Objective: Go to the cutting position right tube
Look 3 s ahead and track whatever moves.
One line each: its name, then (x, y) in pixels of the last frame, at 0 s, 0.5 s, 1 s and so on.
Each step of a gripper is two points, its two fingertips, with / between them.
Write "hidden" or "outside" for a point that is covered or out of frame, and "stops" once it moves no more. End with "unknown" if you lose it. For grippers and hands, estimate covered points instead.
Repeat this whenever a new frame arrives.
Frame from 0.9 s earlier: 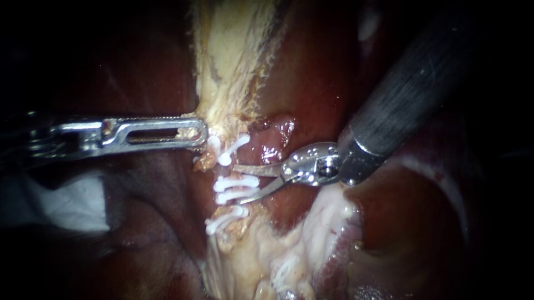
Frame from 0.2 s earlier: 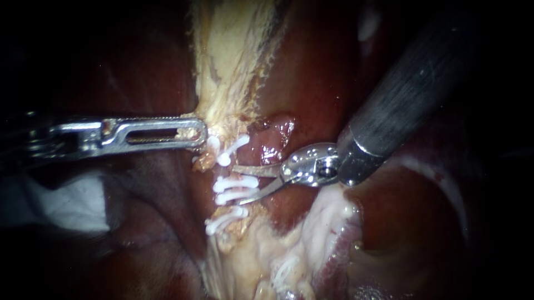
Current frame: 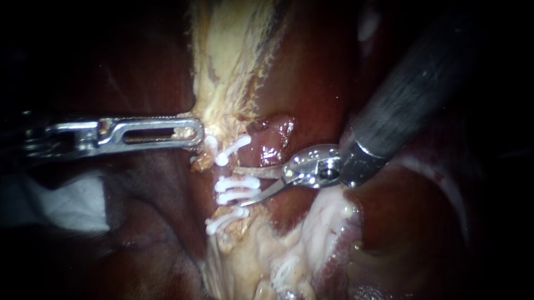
right gripper: (234, 170)/(239, 205) (255, 157)/(259, 193) (243, 162)/(249, 197) (231, 164)/(236, 199) (220, 171)/(225, 205) (210, 174)/(215, 208) (201, 174)/(205, 208)

